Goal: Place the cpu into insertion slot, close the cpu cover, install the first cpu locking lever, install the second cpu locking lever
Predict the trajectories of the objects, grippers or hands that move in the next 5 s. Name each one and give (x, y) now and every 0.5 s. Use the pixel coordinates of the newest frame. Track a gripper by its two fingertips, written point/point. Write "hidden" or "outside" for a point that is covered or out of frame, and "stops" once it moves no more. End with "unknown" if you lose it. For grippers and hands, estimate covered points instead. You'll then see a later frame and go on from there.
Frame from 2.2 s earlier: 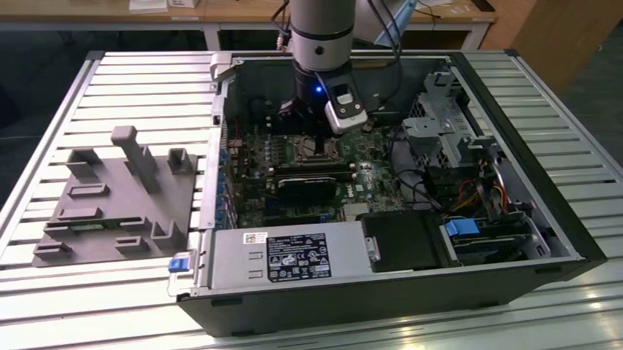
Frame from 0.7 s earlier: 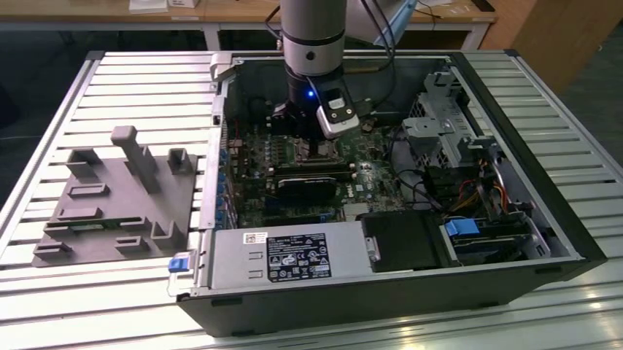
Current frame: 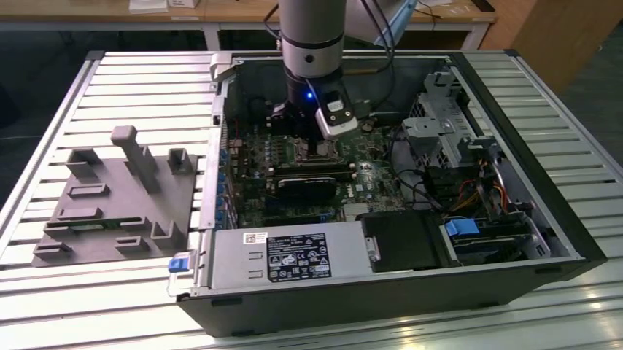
gripper: (314, 151)/(314, 151) (314, 151)/(314, 151) (313, 153)/(313, 153) (311, 152)/(311, 152) (311, 153)/(311, 153) (311, 154)/(311, 154) (310, 155)/(309, 155) (308, 155)/(308, 155) (307, 156)/(307, 156) stops

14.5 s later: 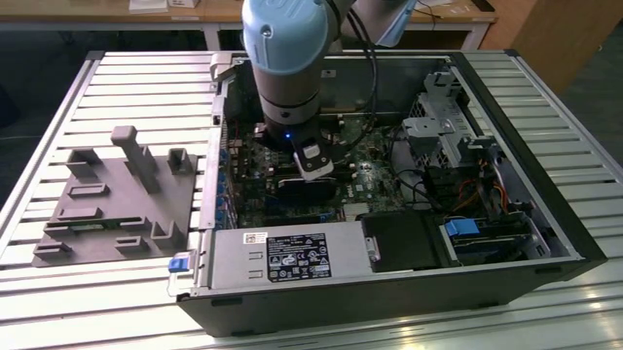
gripper: (295, 158)/(295, 158) (303, 158)/(303, 158) (310, 157)/(310, 157) (314, 157)/(313, 157) (314, 156)/(314, 156) (315, 156)/(314, 156) (315, 155)/(315, 155) (315, 153)/(315, 153) (315, 151)/(315, 151) (314, 149)/(314, 149) (314, 146)/(314, 146)

